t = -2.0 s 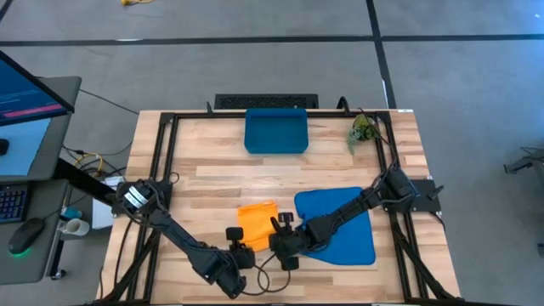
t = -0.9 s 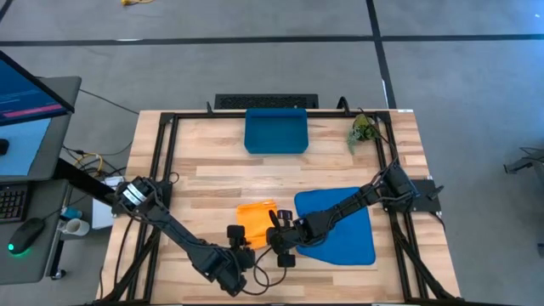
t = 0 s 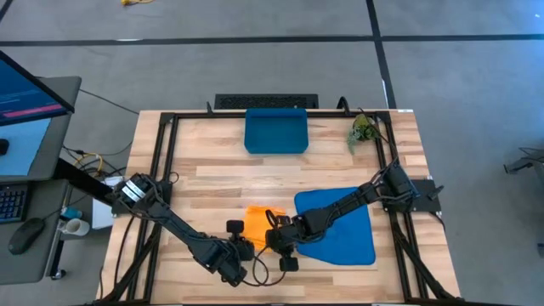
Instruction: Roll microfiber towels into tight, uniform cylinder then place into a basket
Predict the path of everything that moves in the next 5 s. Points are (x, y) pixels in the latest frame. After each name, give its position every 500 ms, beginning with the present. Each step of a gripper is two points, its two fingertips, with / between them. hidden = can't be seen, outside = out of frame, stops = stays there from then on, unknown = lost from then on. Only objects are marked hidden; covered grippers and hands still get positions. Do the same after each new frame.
orange microfiber towel: (263, 229) (263, 250) (262, 247) (261, 244) (260, 242) (261, 239) stops
robot's left gripper: (247, 244)/(247, 245) (248, 273)/(248, 274) (242, 261)/(242, 267) (245, 265)/(244, 272) (253, 263)/(252, 269) (252, 247)/(252, 253) (248, 247)/(250, 253) stops
robot's right gripper: (280, 257)/(279, 255) (280, 268)/(280, 267) (276, 259)/(276, 258) (276, 257)/(276, 257) (275, 257)/(276, 256) (276, 258)/(276, 257) (276, 259)/(276, 256) (275, 260)/(276, 254) (279, 273)/(277, 266) (274, 270)/(272, 263) (272, 266)/(271, 259)

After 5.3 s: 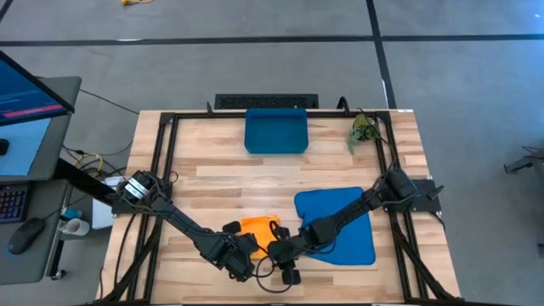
robot's right gripper: (272, 267)/(271, 260) (269, 260)/(268, 253) (269, 249)/(270, 243) (270, 249)/(270, 243) (270, 249)/(270, 243) (270, 251)/(271, 245) (272, 252)/(272, 242) (290, 244)/(290, 233) (293, 252)/(293, 241) (280, 256)/(277, 244) (278, 254)/(275, 242)

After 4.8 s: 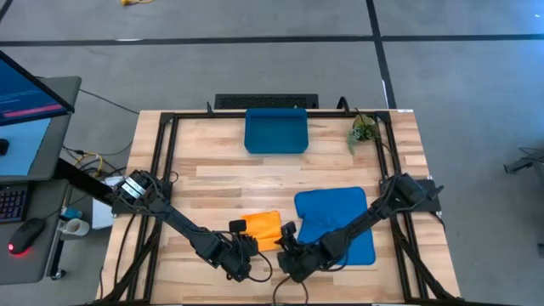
orange microfiber towel: (262, 231) (262, 231) (261, 231) (259, 229) (259, 228) (260, 228) (262, 228) (267, 256) (267, 250) (263, 249) (262, 249)
robot's left gripper: (250, 245)/(250, 251) (250, 245)/(250, 251) (250, 245)/(250, 251) (246, 247)/(246, 253) (244, 249)/(243, 255) (246, 238)/(246, 248) (244, 235)/(244, 238) (246, 271)/(246, 274) (247, 265)/(247, 267) (241, 257)/(241, 266) (235, 255)/(236, 264)
robot's right gripper: (278, 254)/(275, 243) (279, 247)/(276, 236) (279, 246)/(278, 235) (278, 240)/(278, 238) (276, 241)/(276, 239) (276, 242)/(276, 240) (277, 246)/(278, 244) (285, 272)/(285, 271) (281, 255)/(281, 254) stops

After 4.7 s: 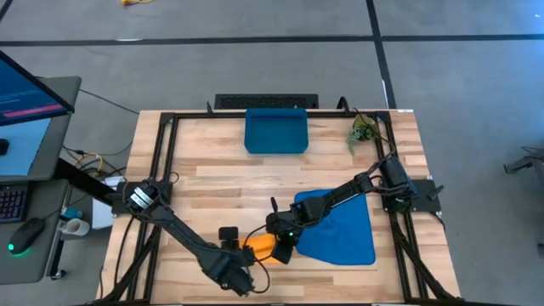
robot's left gripper: (235, 250)/(235, 260) (245, 261)/(245, 270) (258, 260)/(257, 269) (253, 255)/(253, 264) (251, 252)/(251, 261) stops
robot's right gripper: (280, 252)/(280, 251) (279, 252)/(280, 250) (279, 252)/(280, 251) (279, 253)/(280, 251) (278, 255)/(279, 250) (283, 248)/(284, 242) (293, 269)/(290, 262) (283, 267)/(280, 259) (278, 268)/(271, 257) (275, 259)/(271, 249) (274, 251)/(273, 241)

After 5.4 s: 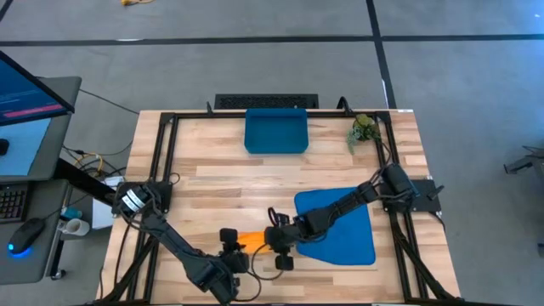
robot's right gripper: (273, 248)/(273, 245) (271, 244)/(271, 242) (271, 245)/(271, 243) (270, 245)/(271, 243) (268, 250)/(269, 242) (273, 250)/(272, 241) (279, 263)/(277, 252) (268, 259)/(266, 250) (266, 243)/(266, 234) stops

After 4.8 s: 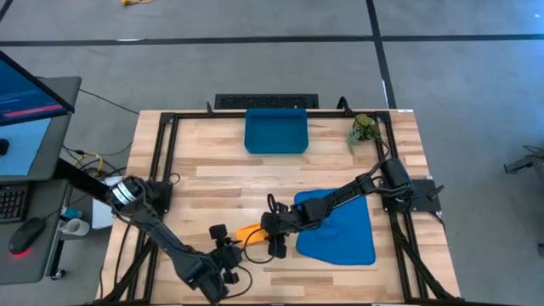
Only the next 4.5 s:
robot's left gripper: (242, 241)/(244, 248) (246, 228)/(249, 234) (244, 229)/(246, 235) (245, 235)/(247, 242) (254, 230)/(256, 236) stops

